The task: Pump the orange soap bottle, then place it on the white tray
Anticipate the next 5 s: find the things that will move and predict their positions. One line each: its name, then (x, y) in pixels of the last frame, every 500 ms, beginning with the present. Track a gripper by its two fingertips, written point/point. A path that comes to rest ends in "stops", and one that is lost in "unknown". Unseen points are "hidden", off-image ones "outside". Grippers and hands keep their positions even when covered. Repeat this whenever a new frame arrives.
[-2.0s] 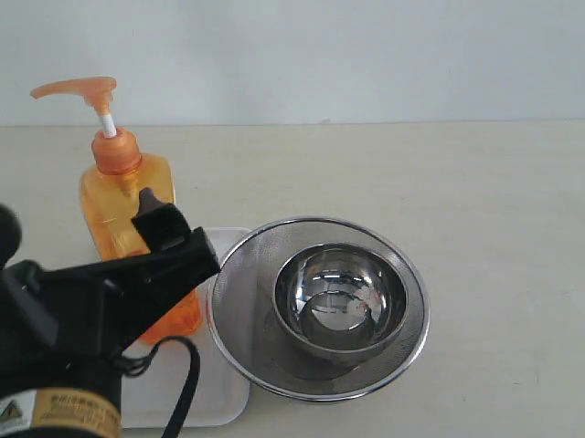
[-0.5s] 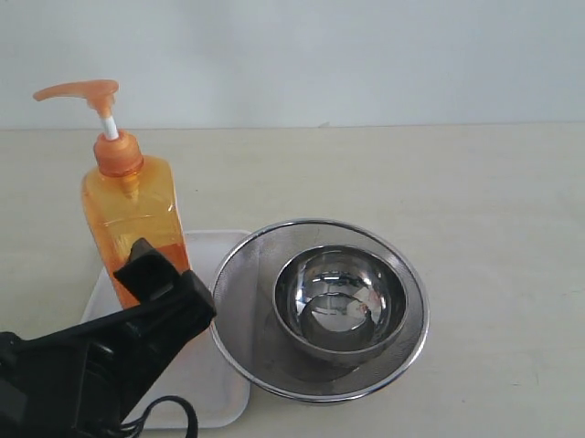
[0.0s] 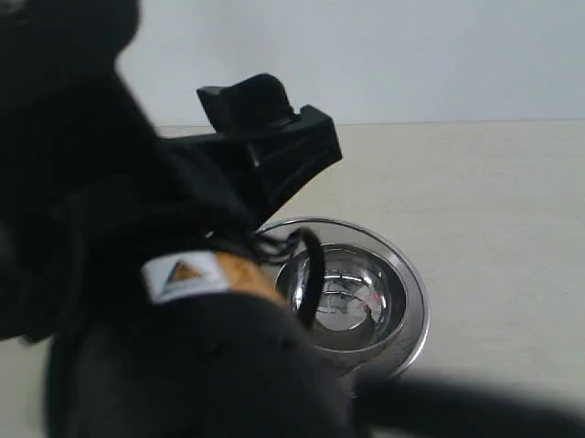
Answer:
robot's right gripper: (20, 187)/(203, 101) (189, 113)/(330, 69) (265, 50)/(385, 28) (389, 50)/(506, 34) outside outside outside outside outside outside outside

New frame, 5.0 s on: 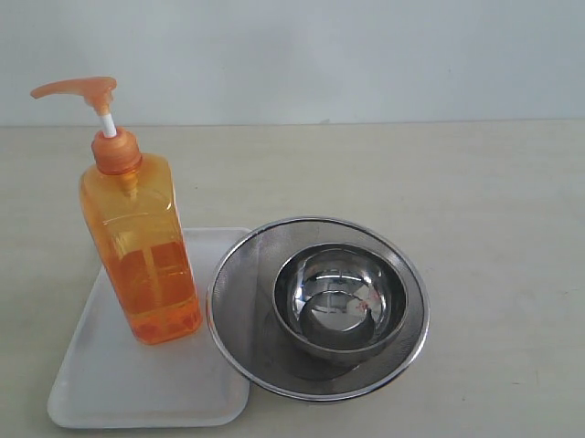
robot's left gripper: outside outside outside (17, 281)/(21, 283) outside outside outside outside/(3, 99) outside (2, 271)/(6, 272) (20, 205)/(55, 223)

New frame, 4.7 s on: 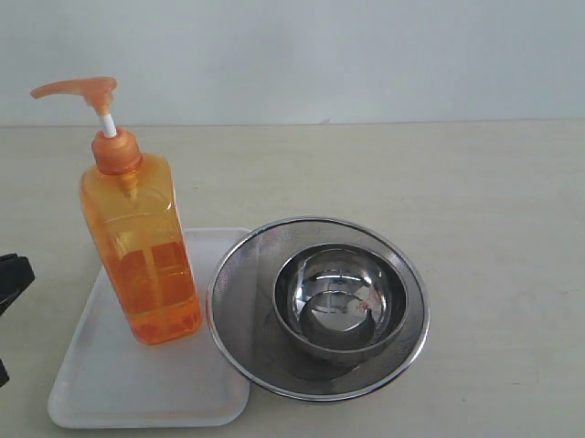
orange soap pump bottle: (135, 230) (135, 230) (135, 230) (135, 230) (135, 230) (135, 230) (135, 225) (139, 227) (116, 218) (126, 219) (129, 230)
robot's left gripper: (21, 265)/(25, 266) (42, 151)/(97, 181) (94, 132)/(144, 158) (95, 129)/(130, 146) (102, 138)/(145, 159) (116, 136)/(145, 153) (119, 129)/(148, 149) (122, 130)/(150, 149) (94, 115)/(119, 134) (114, 126)/(133, 146) (116, 133)/(136, 155)

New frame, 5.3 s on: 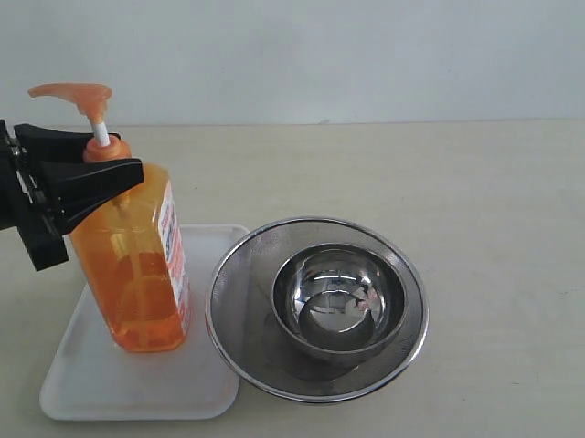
robot's left gripper: (120, 141)/(139, 165) (113, 134)/(141, 165) (101, 126)/(143, 161) (71, 133)/(126, 166) (50, 208)/(88, 230) (62, 301)/(64, 305) (60, 301)/(63, 305) outside outside outside outside

